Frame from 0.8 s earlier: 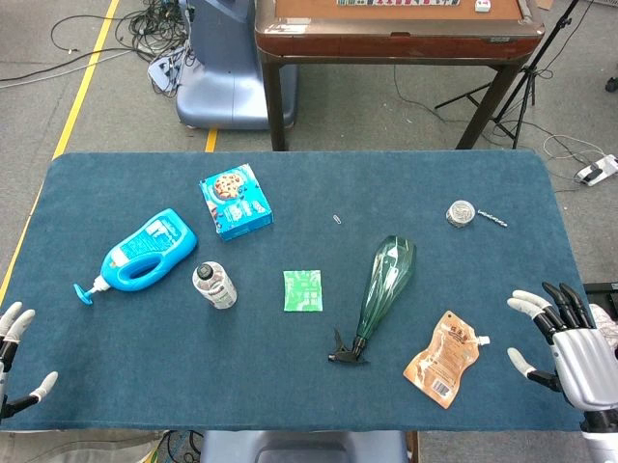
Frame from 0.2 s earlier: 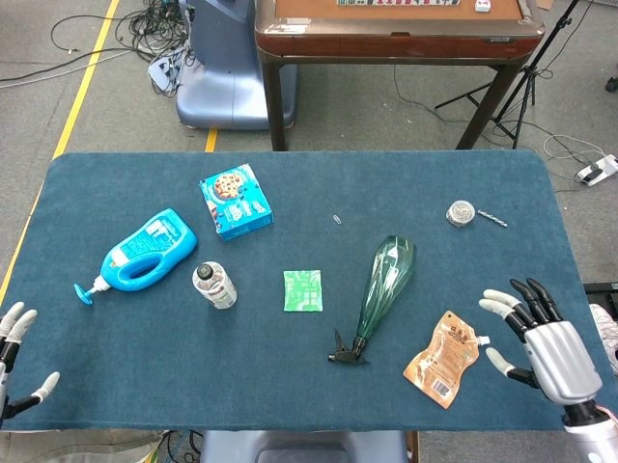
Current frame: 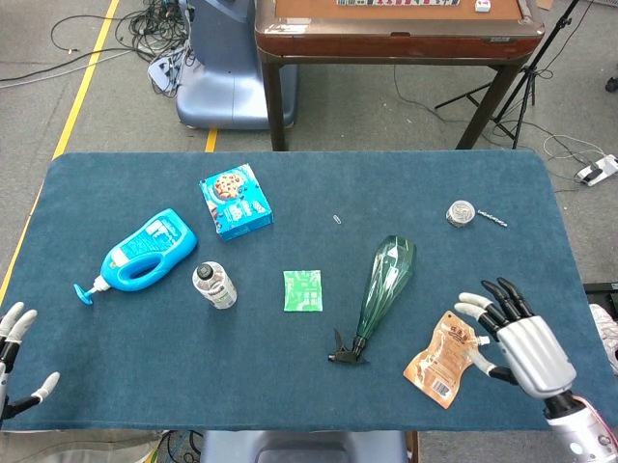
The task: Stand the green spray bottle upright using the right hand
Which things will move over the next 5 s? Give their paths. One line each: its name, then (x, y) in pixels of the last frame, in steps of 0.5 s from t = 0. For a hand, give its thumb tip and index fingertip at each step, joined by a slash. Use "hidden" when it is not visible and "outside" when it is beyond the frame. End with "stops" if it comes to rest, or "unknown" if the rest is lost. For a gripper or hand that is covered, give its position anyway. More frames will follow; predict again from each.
green spray bottle: (380, 293) (380, 293) (380, 293) (380, 293) (380, 293) (379, 293) (373, 284) (370, 265) (362, 256) (356, 256) (358, 261)
left robot hand: (58, 373)/(36, 312) (55, 374)/(33, 313) (50, 377)/(26, 315) stops
right robot hand: (469, 351)/(456, 306) (424, 344)/(406, 321) (388, 337)/(371, 319) (366, 332)/(348, 318) (365, 329)/(347, 317) (365, 328)/(348, 319) (358, 315)/(344, 303) (359, 287)/(352, 266) (364, 263)/(359, 240) (362, 258)/(356, 237) (365, 264)/(362, 240)

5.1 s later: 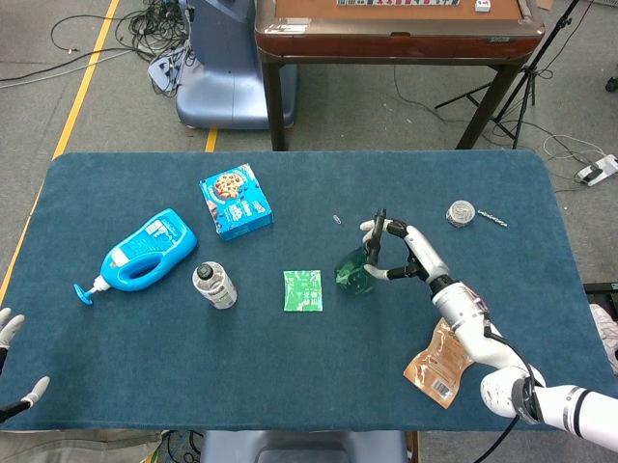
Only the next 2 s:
left robot hand: (48, 378)/(23, 316) (49, 377)/(25, 315) (50, 377)/(26, 314) (53, 374)/(30, 312) (56, 372)/(35, 310)
right robot hand: (366, 266)/(364, 240) (371, 272)/(367, 228) (392, 272)/(387, 227) (444, 282)/(442, 240) (492, 313)/(492, 270)

